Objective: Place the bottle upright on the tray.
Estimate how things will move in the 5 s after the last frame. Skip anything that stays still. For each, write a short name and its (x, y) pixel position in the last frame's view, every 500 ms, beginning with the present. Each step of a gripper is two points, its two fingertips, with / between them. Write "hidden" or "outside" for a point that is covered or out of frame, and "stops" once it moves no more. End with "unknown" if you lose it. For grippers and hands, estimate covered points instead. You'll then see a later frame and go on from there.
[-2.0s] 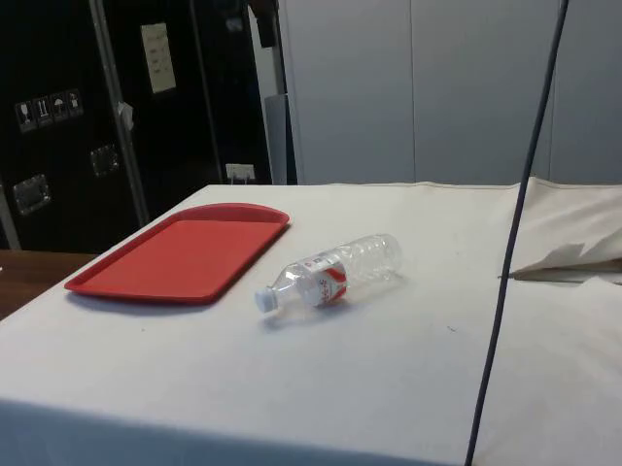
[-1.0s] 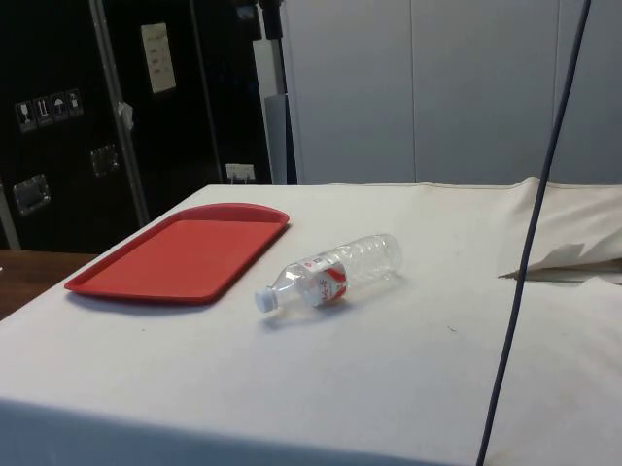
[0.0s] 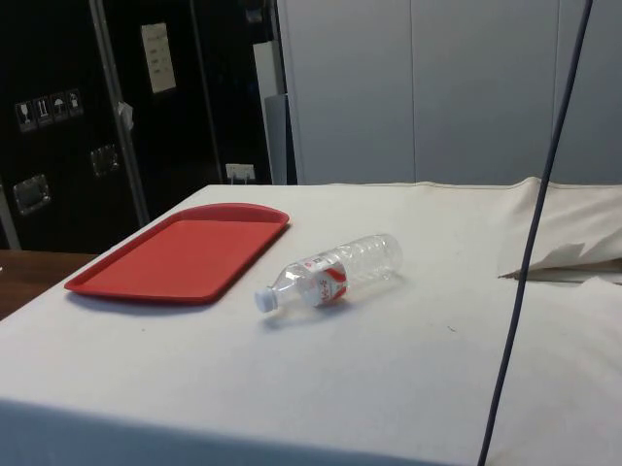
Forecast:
black two-finger robot gripper: (266, 40)/(258, 43) (259, 44)/(260, 47) (256, 45)/(261, 48) (252, 52)/(262, 56) (248, 61)/(263, 66) (244, 69)/(265, 75) (241, 74)/(267, 80) (244, 89)/(277, 96) (256, 118)/(291, 127) (267, 148)/(305, 158) (281, 173)/(319, 187)

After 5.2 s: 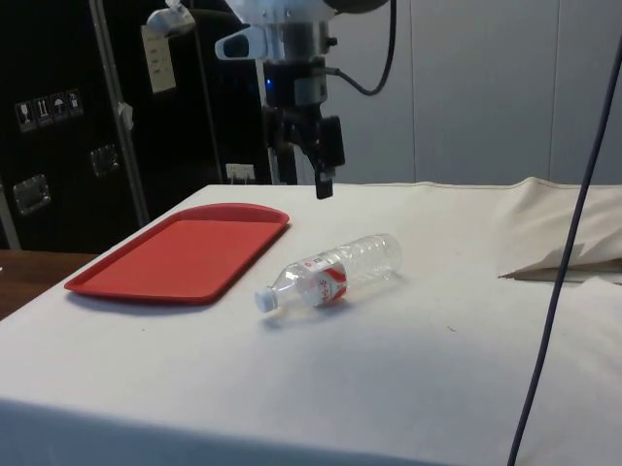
black two-finger robot gripper: (288, 182)/(325, 197) (289, 190)/(326, 205) (296, 208)/(334, 221) (302, 219)/(343, 232) (306, 226)/(348, 240) (305, 232)/(347, 245) (303, 242)/(344, 255) (301, 252)/(343, 265) (301, 252)/(343, 265) (306, 248)/(348, 256) (309, 246)/(350, 253)

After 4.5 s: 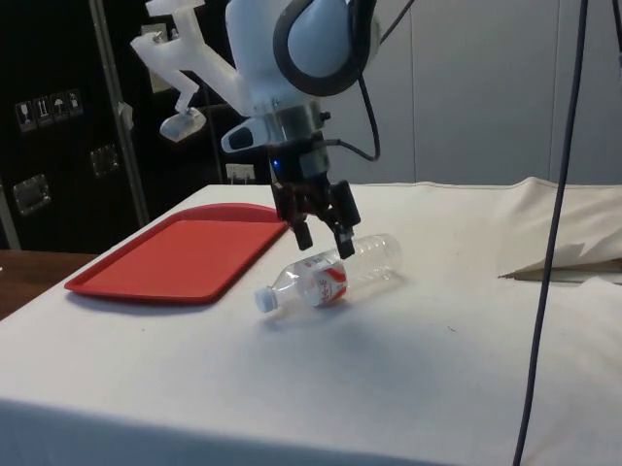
black two-finger robot gripper: (306, 248)/(348, 256) (309, 246)/(350, 253) (314, 244)/(356, 248) (320, 238)/(363, 242) (318, 233)/(360, 236) (308, 231)/(349, 232) (298, 228)/(338, 229) (288, 237)/(327, 240) (277, 246)/(315, 251) (273, 253)/(310, 260) (276, 252)/(312, 256)

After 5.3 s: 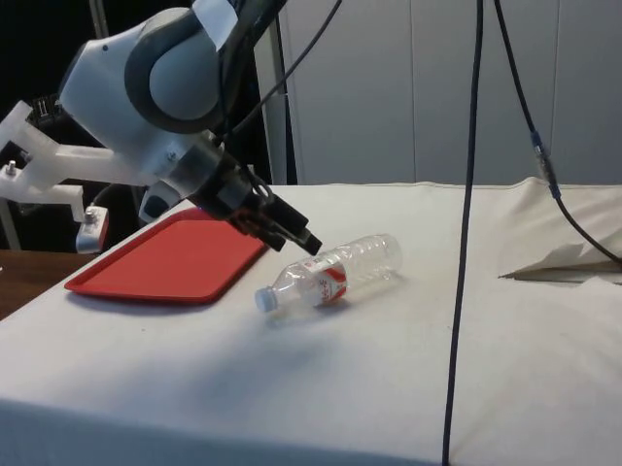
black two-finger robot gripper: (280, 248)/(317, 250) (280, 248)/(317, 250) (283, 250)/(320, 256) (284, 251)/(322, 260) (286, 253)/(324, 263) (287, 262)/(324, 274) (287, 269)/(324, 284) (287, 272)/(324, 288) stops

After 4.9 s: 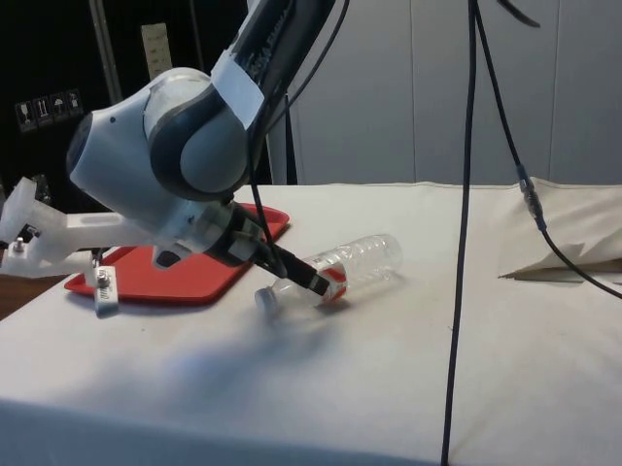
clear plastic bottle with red label: (334, 270) (334, 270) (334, 270) (335, 267) (331, 261) (325, 249) (319, 234) (313, 219) (306, 209) (298, 201) (291, 193)
black two-finger robot gripper: (288, 274)/(325, 290) (291, 276)/(327, 293) (292, 277)/(327, 293) (303, 278)/(323, 288) (301, 272)/(318, 279) (296, 259)/(312, 266) (291, 244)/(306, 251) (285, 229)/(299, 235) (279, 218)/(292, 224) (273, 208)/(286, 214) (266, 199)/(279, 205)

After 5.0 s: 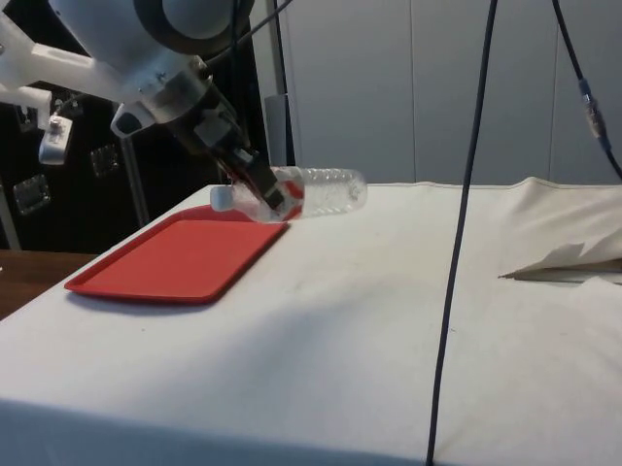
clear plastic bottle with red label: (291, 193) (289, 189) (288, 186) (284, 184) (275, 181) (267, 176) (254, 180) (238, 184) (223, 185) (208, 184) (196, 181)
black two-finger robot gripper: (266, 199)/(279, 205) (265, 194)/(278, 200) (264, 189)/(276, 194) (260, 186)/(272, 191) (252, 182)/(263, 186) (245, 174)/(256, 178) (231, 176)/(241, 180) (216, 178)/(225, 182) (201, 178)/(208, 182) (188, 176)/(193, 180) (176, 173)/(180, 176)

